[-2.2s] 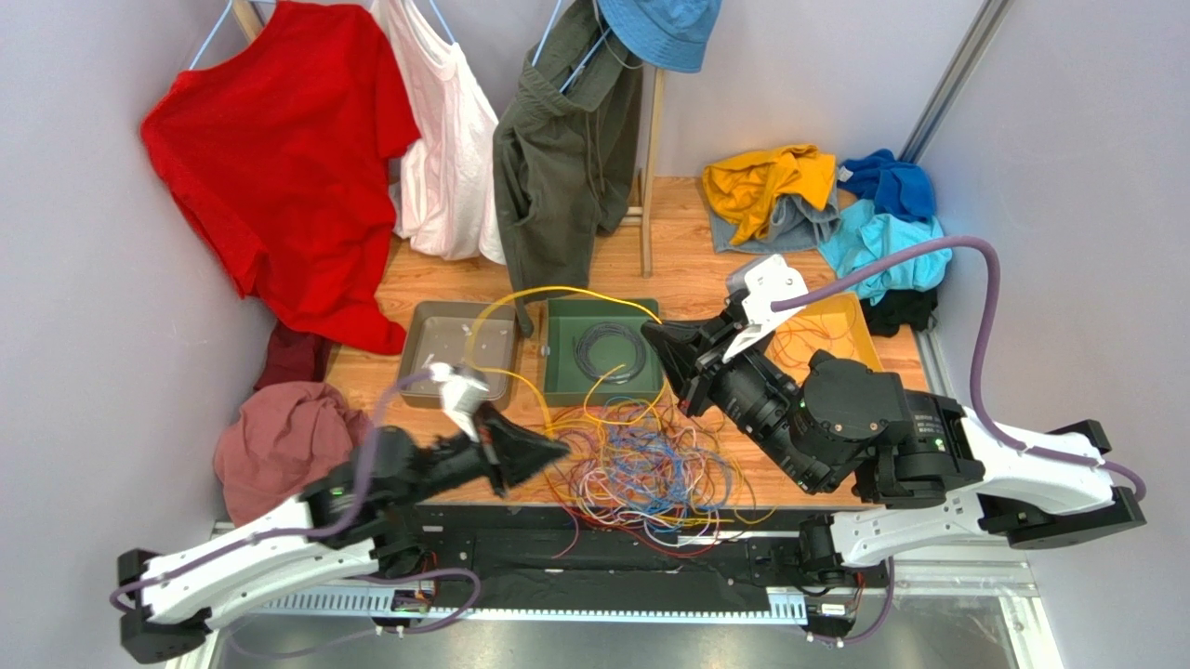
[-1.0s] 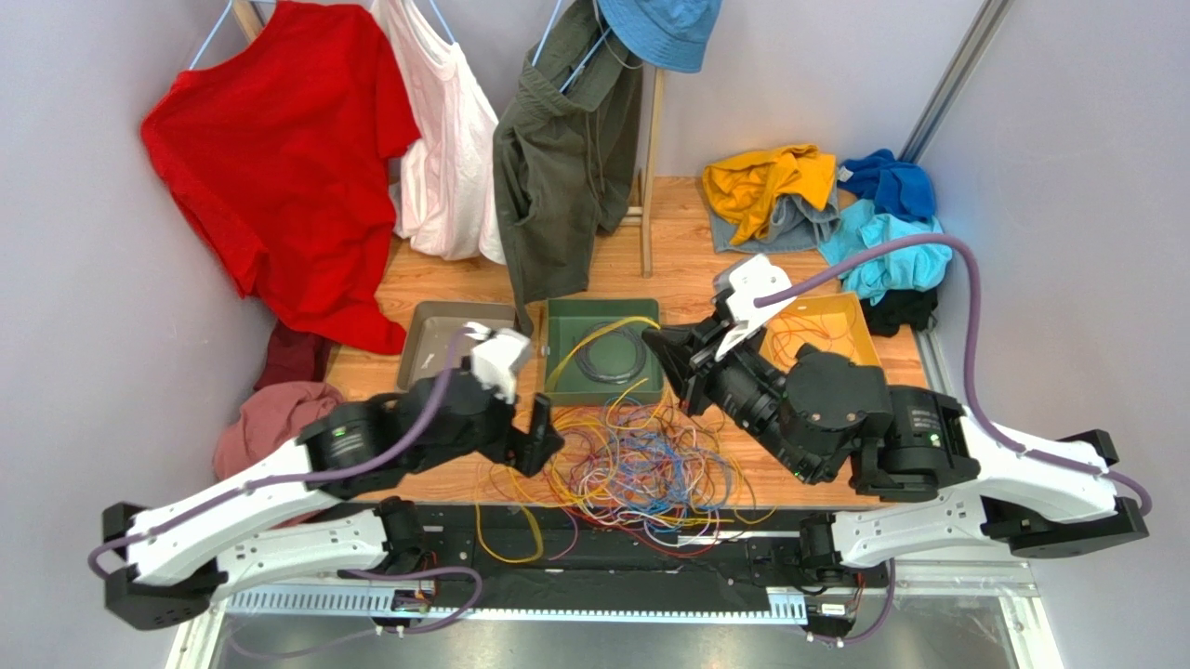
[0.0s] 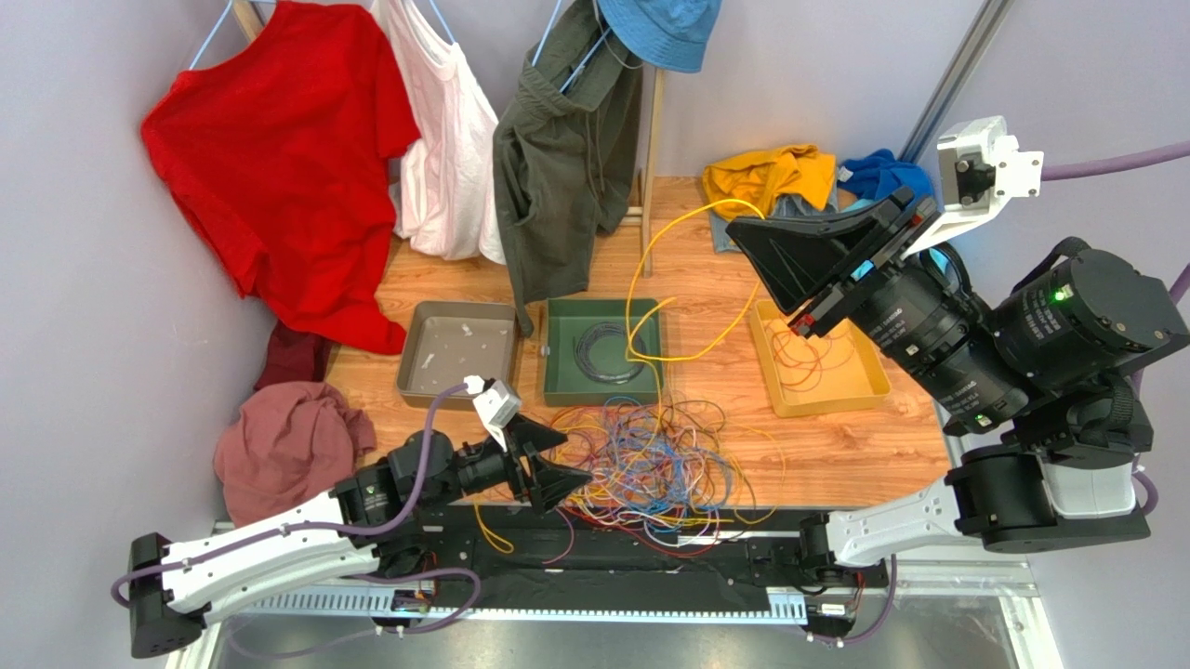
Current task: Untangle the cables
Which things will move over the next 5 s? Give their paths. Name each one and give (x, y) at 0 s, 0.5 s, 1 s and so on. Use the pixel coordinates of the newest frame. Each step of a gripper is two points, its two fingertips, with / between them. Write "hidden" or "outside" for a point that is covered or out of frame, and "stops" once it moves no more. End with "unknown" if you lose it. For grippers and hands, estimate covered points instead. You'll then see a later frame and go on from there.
yellow cable: (684, 294) (677, 297) (666, 306) (627, 323) (564, 316) (589, 334) (600, 347) stops
robot's left gripper: (568, 438)/(592, 474) (606, 446)/(626, 485) (634, 470)/(638, 479) (579, 387)/(579, 387) (531, 331)/(531, 331) (610, 316)/(610, 316) (634, 327)/(634, 327) (627, 342)/(627, 342) (607, 343)/(608, 343) (552, 316)/(594, 316) (539, 403)/(576, 411)
robot's right gripper: (731, 221)/(731, 221) (726, 223)/(726, 223) (708, 237)/(708, 237) (703, 307)/(703, 307) (632, 307)/(632, 307) (622, 282)/(622, 282) (624, 291)/(624, 291) (627, 324)/(632, 323) (628, 336)/(652, 333) (648, 339)/(669, 338) (617, 420)/(632, 412)

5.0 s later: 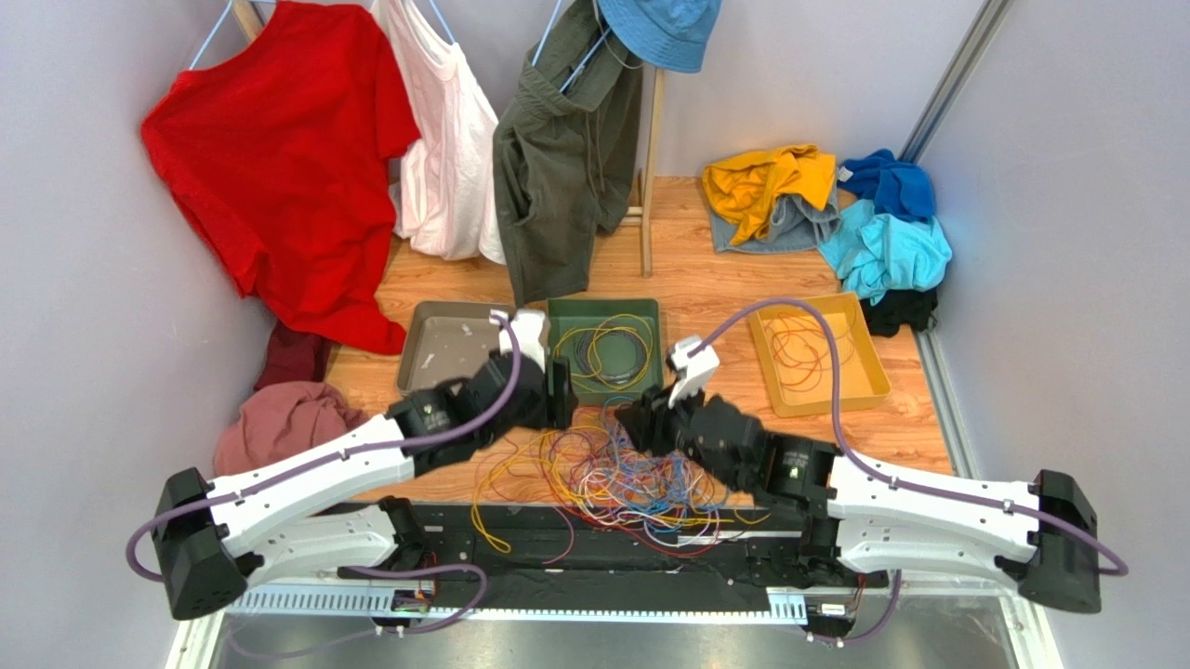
yellow cable: (534, 476) (532, 478) (529, 474) (528, 439) (517, 442) stops
thin dark red cable: (554, 450) (554, 451) (551, 450) (537, 416) (538, 378) (556, 368) (547, 371) (698, 315) (766, 349) (759, 320) (790, 320)
robot's left gripper: (538, 393)/(575, 399) (529, 471)/(560, 476) (556, 473)/(556, 473) (503, 366)/(503, 366) (517, 300)/(517, 300) (552, 312)/(552, 312) (534, 320)/(534, 320) (550, 380)/(550, 380) (575, 398)/(618, 415) (554, 433)/(592, 445) (545, 447)/(580, 456)
robot's right gripper: (618, 411)/(634, 404) (629, 464)/(644, 455) (637, 469)/(652, 460) (639, 469)/(653, 461) (631, 469)/(648, 456) (574, 460)/(608, 426) (569, 402)/(569, 402) (709, 275)/(709, 275) (751, 264)/(751, 264) (813, 224)/(813, 224) (818, 201)/(818, 201)

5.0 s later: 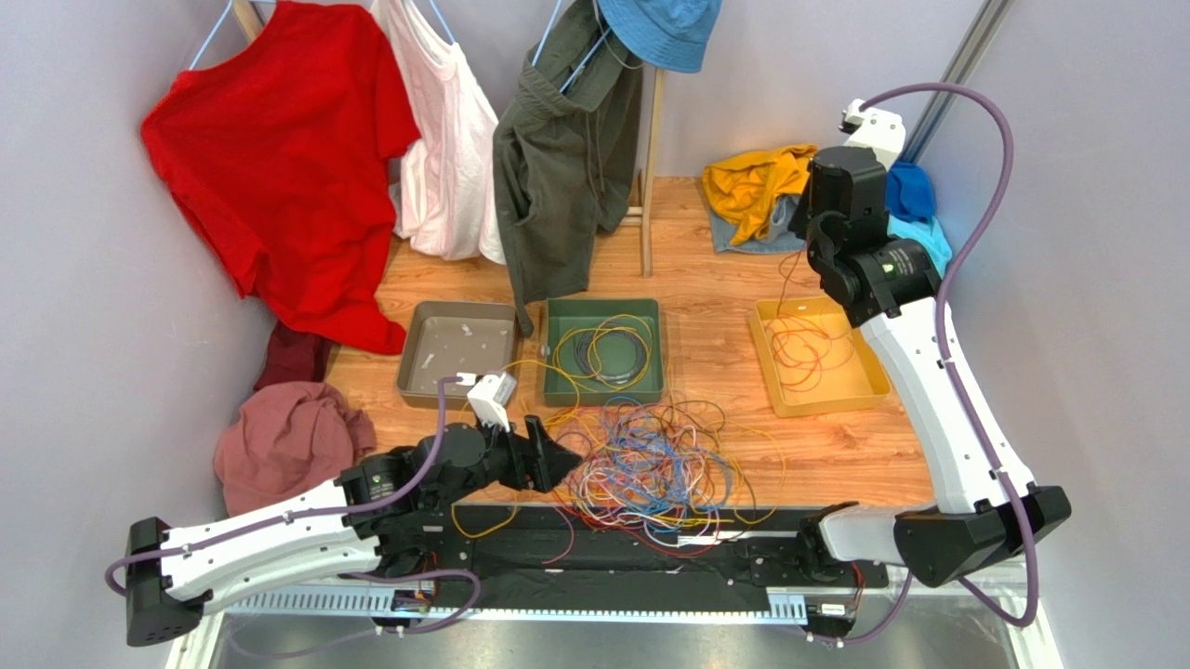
thin dark red cable: (790, 320) (789, 315) (798, 323) (806, 334) (802, 339) (798, 341) (795, 344) (794, 347) (799, 353) stops
robot's left gripper: (545, 448)/(580, 457) (541, 459)/(576, 467) (545, 462)/(579, 470) (548, 464)/(582, 473) (551, 466)/(585, 474) (553, 464)/(587, 472) (556, 461)/(591, 470) (556, 461)/(591, 470) (553, 460)/(588, 468) (549, 454)/(587, 462) (561, 464)/(601, 474)
robot's right gripper: (821, 202)/(821, 202) (845, 229)/(845, 229) (876, 214)/(876, 214) (870, 244)/(870, 244) (825, 277)/(851, 291) (825, 290)/(851, 312) (761, 300)/(768, 304) (756, 315)/(756, 315) (772, 336)/(772, 336) (760, 292)/(768, 299) (686, 391)/(692, 390)

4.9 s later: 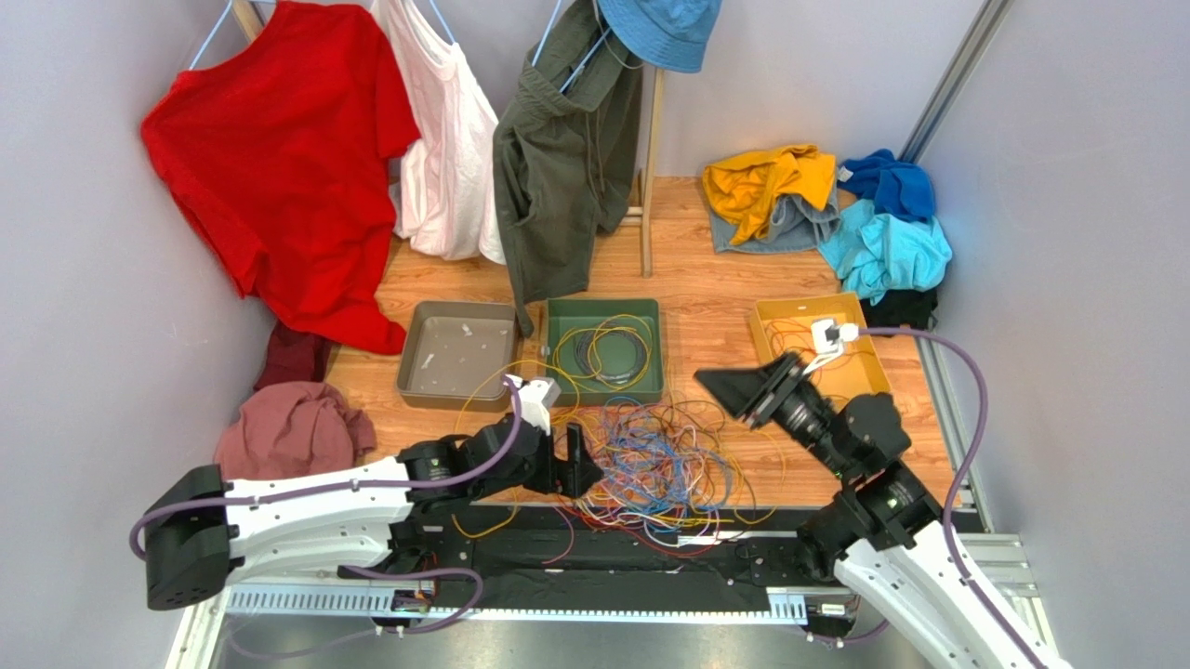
yellow cable: (517, 442) (517, 442) (517, 442) (517, 442) (517, 447) (517, 450) (517, 458) (521, 469) stops
thin pink cable: (606, 452) (606, 452) (582, 406) (555, 363) (556, 339) (607, 336) (707, 319) (858, 264) (855, 264) (841, 279) (837, 301)
robot's left gripper: (560, 461)/(600, 471) (583, 465)/(586, 466) (552, 375)/(552, 375) (507, 294)/(507, 294) (516, 276)/(516, 276) (525, 284)/(525, 284) (473, 329)/(497, 345) (513, 396)/(552, 409) (534, 426)/(569, 436) (525, 444)/(555, 450) (520, 452)/(550, 458)
robot's right gripper: (695, 372)/(701, 371) (683, 427)/(690, 426) (689, 430)/(696, 428) (633, 434)/(647, 424) (592, 428)/(628, 397) (576, 389)/(576, 389) (672, 287)/(672, 287) (875, 110)/(875, 110) (853, 127)/(853, 127) (856, 111)/(856, 111) (877, 133)/(877, 133)

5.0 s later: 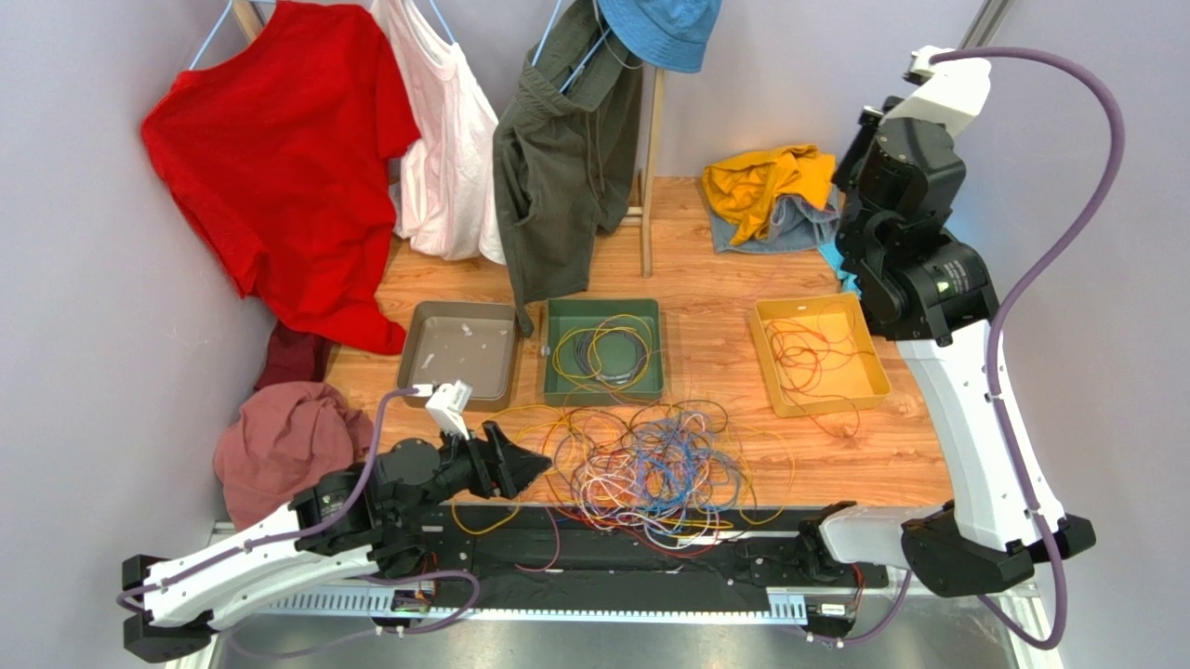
yellow cable: (521, 474) (521, 474) (521, 474) (521, 474) (521, 474) (521, 474) (521, 474) (514, 449) (505, 371) (501, 343) (544, 354)
thin pink cable: (837, 301) (829, 342) (815, 362) stops
robot's left gripper: (520, 453)/(550, 458) (527, 465)/(557, 470) (529, 469)/(559, 474) (533, 470)/(563, 475) (532, 464)/(567, 469) (533, 461)/(569, 464) (573, 453)/(574, 453) (526, 400)/(526, 400) (466, 266)/(466, 266) (538, 256)/(538, 256) (560, 276)/(560, 276)
robot's right gripper: (883, 135)/(883, 135) (891, 211)/(891, 211) (855, 277)/(855, 277) (805, 298)/(838, 318) (689, 367)/(710, 370) (633, 458)/(657, 446) (650, 446)/(674, 436) (652, 444)/(675, 434) (634, 460)/(655, 446) (606, 466)/(636, 438) (561, 444)/(596, 408)

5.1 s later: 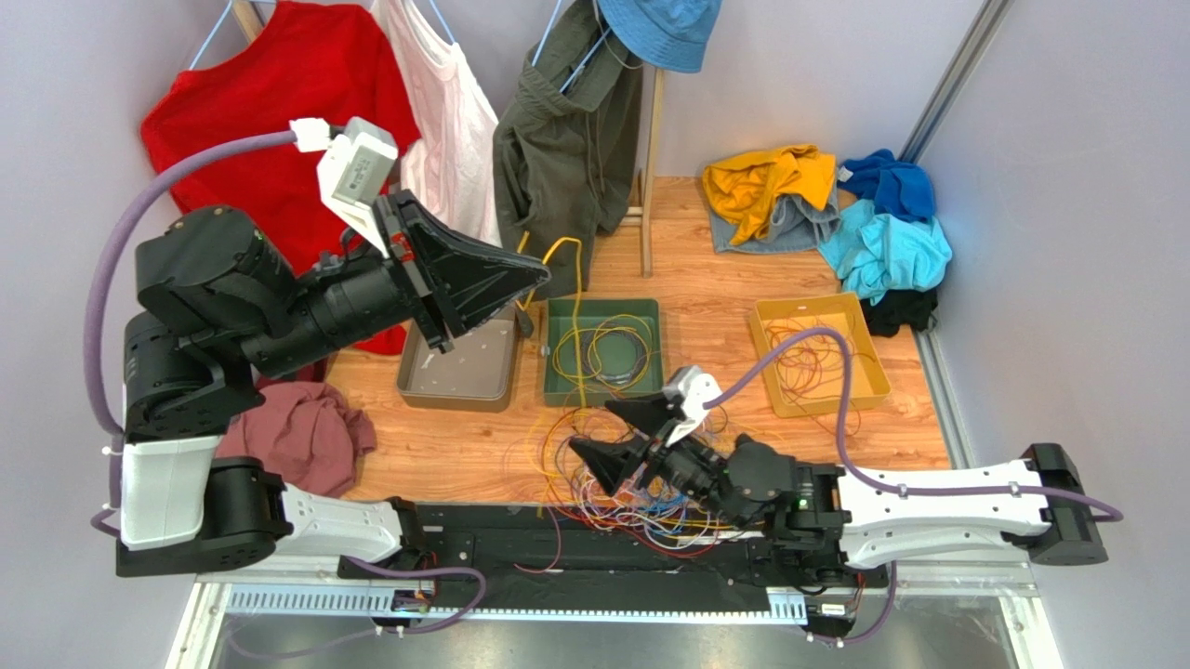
yellow cable: (554, 357) (558, 353) (546, 353) (536, 349) (534, 349) (535, 353) (581, 293) (615, 281) (605, 289) (606, 302) (606, 307)
robot's left gripper: (547, 267)/(547, 267) (544, 255)/(544, 255) (534, 256)/(534, 256) (513, 256)/(513, 256) (509, 257)/(509, 257) (510, 271)/(510, 271) (504, 337)/(504, 337) (498, 370)/(543, 381) (497, 437)/(531, 435) (497, 447)/(528, 442) (500, 457)/(531, 451)
robot's right gripper: (571, 440)/(605, 405) (581, 441)/(613, 407) (592, 420)/(597, 416) (573, 434)/(601, 413) (566, 445)/(591, 422) (560, 422)/(560, 422) (630, 273)/(630, 273) (623, 219)/(623, 219) (640, 201)/(640, 201) (636, 213)/(636, 213) (631, 273)/(631, 273)

